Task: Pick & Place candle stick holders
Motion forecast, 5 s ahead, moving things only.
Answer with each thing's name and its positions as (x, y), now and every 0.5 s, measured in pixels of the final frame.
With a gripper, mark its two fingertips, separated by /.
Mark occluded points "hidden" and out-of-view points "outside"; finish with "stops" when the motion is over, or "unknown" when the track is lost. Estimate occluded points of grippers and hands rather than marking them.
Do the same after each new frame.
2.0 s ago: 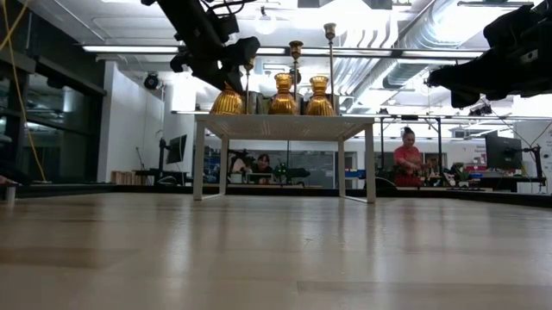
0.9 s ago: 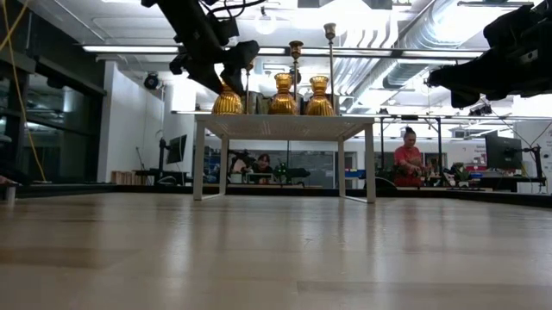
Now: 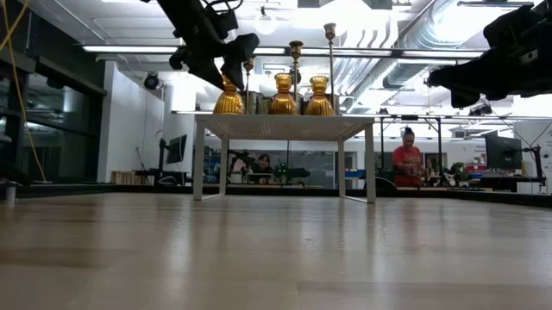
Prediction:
robot's left gripper: (227, 88)/(243, 88) (224, 87)/(248, 87) (214, 78)/(237, 78) (209, 94)/(224, 92) (219, 102)/(220, 102) (221, 105)/(221, 105) (223, 103)/(223, 103) (222, 102)/(222, 102) (222, 102)/(222, 102) (223, 103)/(223, 103) (209, 99)/(209, 99)

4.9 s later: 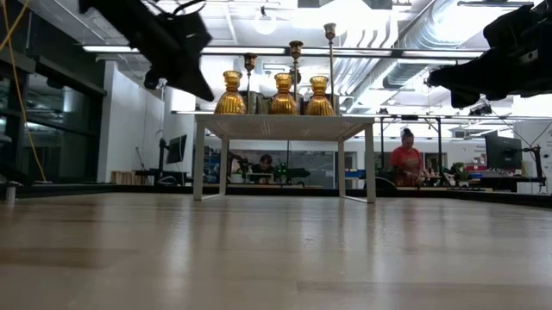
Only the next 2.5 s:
robot's left gripper: (215, 97)/(215, 97) (195, 103)/(195, 103) (177, 100)/(177, 100) (161, 91)/(161, 91) (146, 91)/(146, 91) (137, 80)/(137, 80)

